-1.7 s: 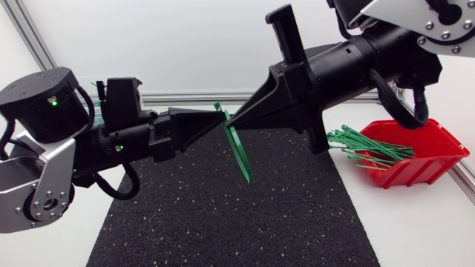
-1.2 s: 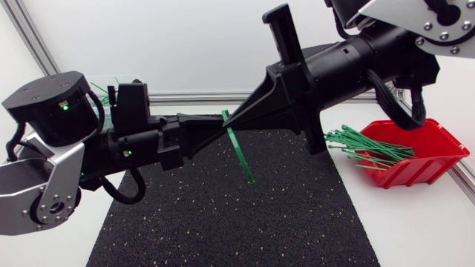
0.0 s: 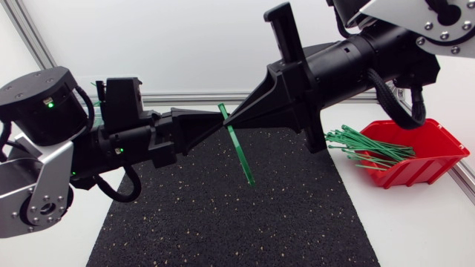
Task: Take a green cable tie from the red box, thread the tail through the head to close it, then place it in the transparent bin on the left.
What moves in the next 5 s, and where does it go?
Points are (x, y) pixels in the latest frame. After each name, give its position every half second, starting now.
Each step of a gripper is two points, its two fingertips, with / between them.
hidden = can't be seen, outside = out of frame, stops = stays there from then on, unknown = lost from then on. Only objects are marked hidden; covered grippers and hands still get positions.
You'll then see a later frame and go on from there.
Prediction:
green cable tie: (237, 147) (240, 150) (243, 153) (239, 149) (235, 148) (232, 164) (221, 177) (217, 176) (219, 178) (221, 179) (212, 172)
robot's left gripper: (231, 118)/(231, 118) (232, 120)/(232, 120) (239, 128)/(239, 128) (235, 124)/(235, 124) (227, 124)/(227, 124) (229, 142)/(229, 142) (223, 158)/(223, 158) (219, 159)/(219, 159) (220, 157)/(220, 157) (223, 162)/(223, 162) (226, 170)/(226, 170)
robot's right gripper: (221, 126)/(221, 126) (222, 125)/(222, 125) (223, 119)/(223, 119) (220, 115)/(220, 115) (217, 107)/(222, 117) (241, 85)/(246, 100) (223, 111)/(229, 118) (212, 127)/(221, 137) (208, 140)/(213, 146) (213, 141)/(213, 142) (215, 141)/(215, 141)

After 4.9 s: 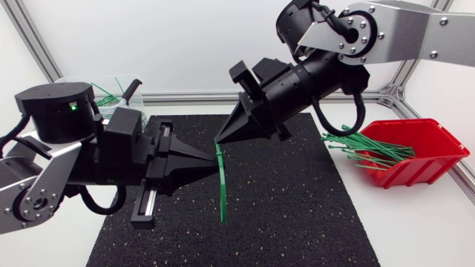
green cable tie: (222, 181) (170, 138) (118, 95) (78, 68) (89, 102) (95, 122) stops
robot's left gripper: (226, 170)/(226, 170) (212, 166)/(212, 166) (148, 117)/(148, 117) (60, 42)/(60, 42) (71, 84)/(96, 91) (34, 45)/(76, 57) (14, 79)/(65, 92) (26, 120)/(77, 131) (47, 157)/(93, 161) (54, 166)/(97, 167) (54, 166)/(97, 167)
robot's right gripper: (215, 141)/(215, 141) (216, 134)/(227, 140) (234, 141)/(255, 142) (259, 111)/(286, 110) (276, 114)/(305, 113) (336, 103)/(372, 104) (401, 132)/(442, 133) (428, 157)/(472, 158) (454, 153)/outside (431, 149)/outside (402, 159)/(460, 157)

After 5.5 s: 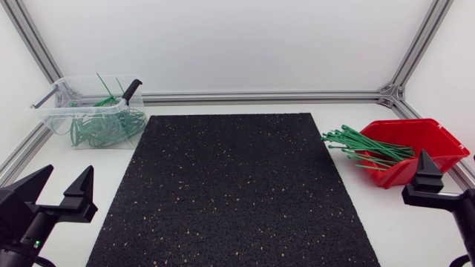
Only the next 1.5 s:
robot's right gripper: (418, 152)/outside (405, 153)/(459, 158) (382, 157)/(427, 161) (371, 161)/(413, 161)

